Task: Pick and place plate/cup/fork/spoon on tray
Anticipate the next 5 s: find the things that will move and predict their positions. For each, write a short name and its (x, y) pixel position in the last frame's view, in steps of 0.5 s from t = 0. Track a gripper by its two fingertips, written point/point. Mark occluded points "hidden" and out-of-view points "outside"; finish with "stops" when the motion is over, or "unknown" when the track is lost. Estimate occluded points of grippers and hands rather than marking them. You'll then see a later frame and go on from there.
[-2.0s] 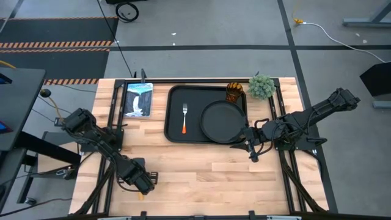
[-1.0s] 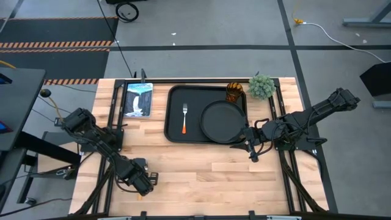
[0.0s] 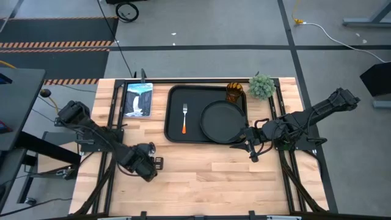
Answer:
spoon with orange handle: (148, 164) (157, 153) (170, 134) (172, 127) (175, 120) (177, 114) (178, 115) stops
robot's left gripper: (151, 165)/(153, 165) (157, 156)/(159, 157) (171, 137)/(173, 137) (177, 122)/(179, 122) (179, 109)/(181, 109) (177, 114)/(179, 115) (176, 117)/(179, 118) (175, 118)/(180, 119) (178, 119)/(181, 122) (179, 117)/(181, 121) (185, 117)/(185, 120)
robot's right gripper: (230, 147)/(229, 141) (230, 147)/(229, 141) (230, 147)/(228, 141) (229, 147)/(228, 141) (229, 148)/(228, 141) (229, 148)/(228, 142) (229, 148)/(228, 142) (230, 147)/(228, 141) (231, 150)/(229, 144) (239, 149)/(236, 144) (244, 149)/(241, 144)

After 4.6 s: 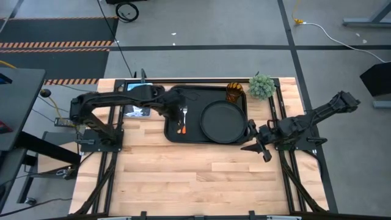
robot's left gripper: (179, 115)/(181, 119) (184, 121)/(185, 122) (180, 128)/(180, 128) (167, 134)/(167, 135) (160, 134)/(159, 134) (160, 134)/(160, 135) (157, 137)/(156, 138) (154, 137)/(153, 138) (151, 136)/(151, 137) stops
robot's right gripper: (240, 149)/(238, 143) (245, 149)/(242, 144) (245, 148)/(242, 143) (245, 141)/(243, 136) (245, 140)/(243, 136) (245, 140)/(243, 136) (245, 140)/(243, 136) (245, 140)/(243, 136) (245, 140)/(243, 136) (245, 140)/(243, 136) (243, 138)/(242, 132)

